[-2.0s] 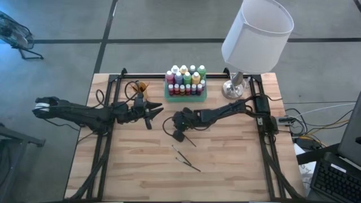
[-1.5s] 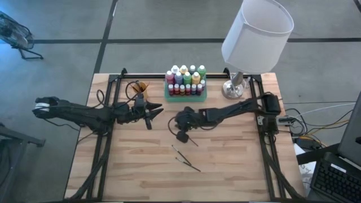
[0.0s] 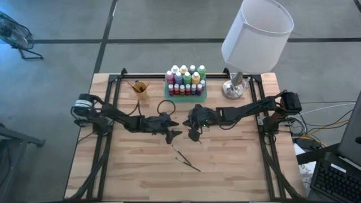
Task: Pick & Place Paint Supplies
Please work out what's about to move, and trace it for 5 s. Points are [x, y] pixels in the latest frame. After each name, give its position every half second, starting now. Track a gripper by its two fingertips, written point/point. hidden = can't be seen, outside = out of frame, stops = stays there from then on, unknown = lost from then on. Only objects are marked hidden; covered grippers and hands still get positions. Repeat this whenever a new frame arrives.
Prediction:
thin brown paintbrush: [191, 134] [191, 134] [192, 133] [195, 131] [189, 129] [181, 126] [163, 116] [140, 91] [138, 82] stops
robot's left gripper: [178, 124]/[182, 132] [187, 126]/[190, 134] [188, 125]/[190, 130] [189, 128]/[189, 128] [188, 128]/[188, 128] [182, 129]/[182, 129] [162, 116]/[162, 117] [132, 87]/[132, 87] [132, 77]/[133, 77] [138, 79]/[138, 79] [139, 84]/[139, 84]
robot's right gripper: [183, 124]/[183, 124] [183, 124]/[183, 124] [182, 124]/[182, 124] [182, 125]/[182, 125] [182, 125]/[182, 123] [190, 127]/[192, 120] [195, 126]/[198, 118] stops

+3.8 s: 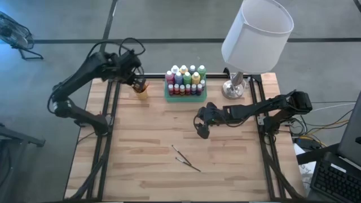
robot's left gripper: [132, 79]/[132, 79] [136, 78]/[136, 78] [141, 80]/[142, 80] [141, 86]/[141, 86] [139, 83]/[143, 85] [135, 76]/[140, 79] [132, 67]/[138, 69] [134, 69]/[139, 72] [151, 79]/[154, 84] [159, 94]/[163, 101] [167, 119]/[168, 125]

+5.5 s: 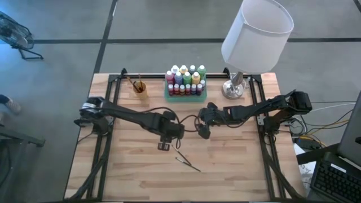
black paintbrush with wider tip: [182, 155] [182, 155] [182, 155] [182, 155] [182, 155] [182, 153] [183, 151] [184, 150] [185, 148] [185, 147] [188, 147]
robot's left gripper: [171, 129]/[170, 136] [173, 136]/[172, 142] [175, 140]/[173, 146] [174, 143]/[172, 149] [173, 144]/[171, 149] [172, 146]/[171, 147] [171, 146]/[171, 146] [173, 145]/[173, 145] [173, 144]/[173, 144] [173, 144]/[173, 144] [177, 144]/[177, 144]
robot's right gripper: [195, 125]/[197, 117] [201, 124]/[204, 116] [209, 120]/[212, 114] [209, 120]/[212, 114] [209, 120]/[212, 114] [208, 121]/[212, 113] [209, 121]/[212, 113] [205, 126]/[207, 120] [196, 144]/[195, 136] [189, 152]/[188, 142] [188, 151]/[187, 143]

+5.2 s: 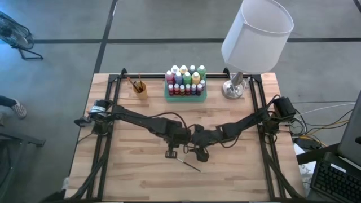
black paintbrush with wider tip: [190, 147] [190, 146] [194, 143] [198, 140] [204, 136] [211, 131] [216, 128] stops
robot's left gripper: [178, 144]/[178, 144] [178, 143]/[178, 143] [178, 143]/[178, 143] [164, 135]/[164, 139] [156, 135]/[156, 139] [169, 137]/[170, 140] [186, 132]/[186, 136] [192, 119]/[192, 128] [200, 122]/[200, 132] [211, 122]/[212, 133] [213, 120]/[213, 131]
robot's right gripper: [188, 151]/[188, 143] [188, 149]/[187, 144] [188, 147]/[188, 146] [196, 141]/[196, 141] [207, 136]/[207, 135] [210, 131]/[210, 131] [211, 127]/[211, 126] [214, 129]/[214, 129] stops

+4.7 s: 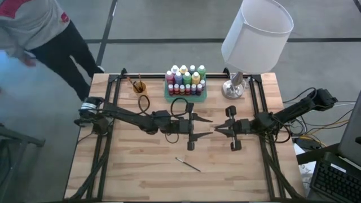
black paintbrush with wider tip: [218, 129] [218, 129] [218, 129] [218, 129] [218, 129] [206, 120] [173, 98] [148, 84] [142, 81] [140, 82] [140, 85]
robot's left gripper: [212, 120]/[212, 131] [213, 120]/[213, 130] [213, 123]/[213, 129] [216, 124]/[216, 130] [215, 127]/[215, 127] [210, 119]/[210, 119] [177, 91]/[177, 91] [145, 73]/[146, 73] [140, 68]/[141, 68] [138, 73]/[138, 73] [136, 77]/[136, 77]
robot's right gripper: [215, 129]/[214, 128] [215, 129]/[215, 129] [215, 129]/[215, 129] [214, 130]/[214, 129] [214, 130]/[214, 130] [214, 135]/[213, 127] [212, 135]/[211, 123] [211, 132]/[210, 119] stops

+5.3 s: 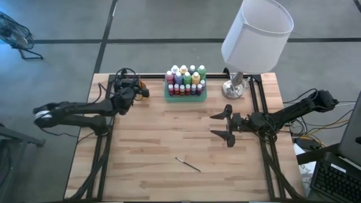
robot's left gripper: [137, 79]/[138, 79] [139, 80]/[141, 80] [145, 73]/[151, 75] [165, 90]/[168, 97] [173, 129]/[173, 137] [180, 143]/[178, 150] [178, 150]/[176, 157] [177, 152]/[176, 159] [177, 155]/[176, 162] [176, 157]/[175, 163] [175, 159]/[175, 161]

